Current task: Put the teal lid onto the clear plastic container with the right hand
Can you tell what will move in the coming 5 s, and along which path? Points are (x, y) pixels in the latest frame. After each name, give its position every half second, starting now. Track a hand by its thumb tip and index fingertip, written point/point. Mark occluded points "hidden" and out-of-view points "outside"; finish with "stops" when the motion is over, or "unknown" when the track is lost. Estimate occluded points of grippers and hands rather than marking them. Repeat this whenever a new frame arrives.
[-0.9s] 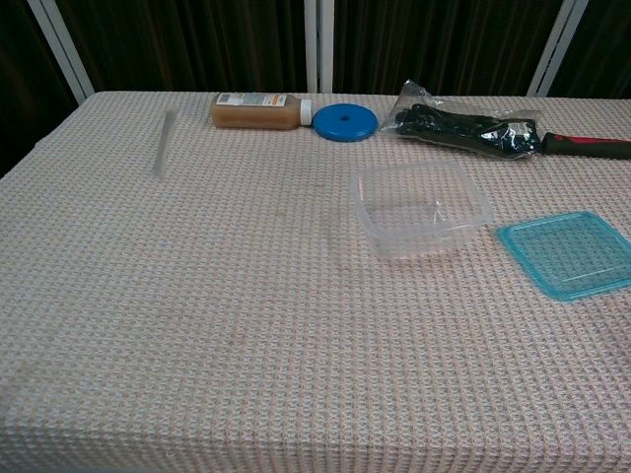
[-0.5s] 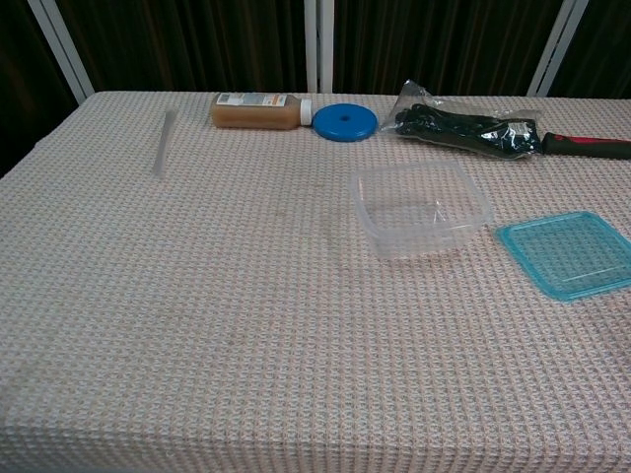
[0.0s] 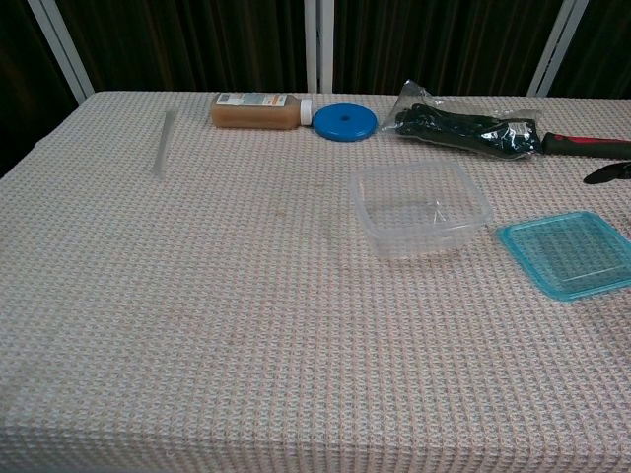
teal lid: (575, 254) (575, 253) (576, 245) (573, 195) (512, 160) (432, 181) (420, 195) (425, 197) stops
right robot hand: (629, 264)/(584, 181) (596, 291)/(517, 206) (593, 287)/(520, 203) (589, 240)/(519, 149) (519, 205)/(445, 117) (430, 225)/(370, 141) (417, 238)/(366, 155) (422, 240)/(371, 157) (428, 246)/(370, 155) (470, 251)/(409, 152) (479, 262)/(419, 164)

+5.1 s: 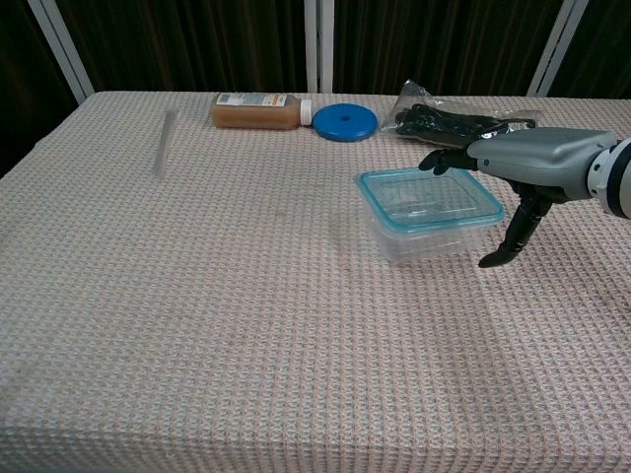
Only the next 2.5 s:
right robot hand: (479, 265)/(419, 168) (452, 262)/(378, 156) (420, 290)/(344, 193) (443, 307)/(358, 197) (470, 334)/(378, 214) (468, 338)/(379, 218)

